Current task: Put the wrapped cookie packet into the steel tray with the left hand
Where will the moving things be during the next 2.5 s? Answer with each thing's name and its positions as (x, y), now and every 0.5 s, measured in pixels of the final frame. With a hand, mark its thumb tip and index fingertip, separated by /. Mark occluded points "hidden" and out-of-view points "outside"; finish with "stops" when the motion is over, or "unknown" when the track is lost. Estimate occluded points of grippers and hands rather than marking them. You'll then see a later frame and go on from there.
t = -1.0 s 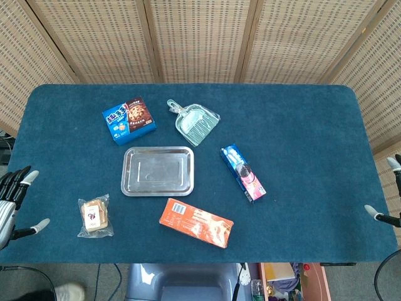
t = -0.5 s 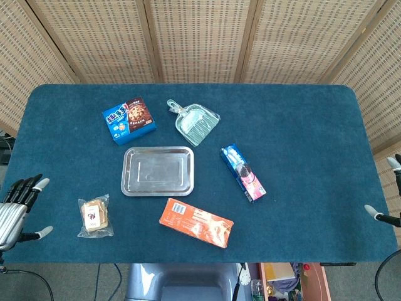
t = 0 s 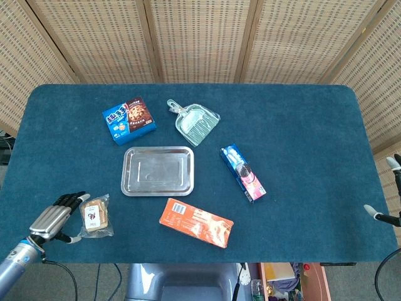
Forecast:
wrapped cookie packet: (95, 216) (97, 221) (98, 183) (143, 172) (155, 174) (155, 174)
left robot hand: (80, 238)/(88, 196) (92, 233)/(101, 206) (93, 197)/(100, 168) (138, 182)/(143, 156) (148, 184)/(154, 143) (77, 195)/(68, 148)

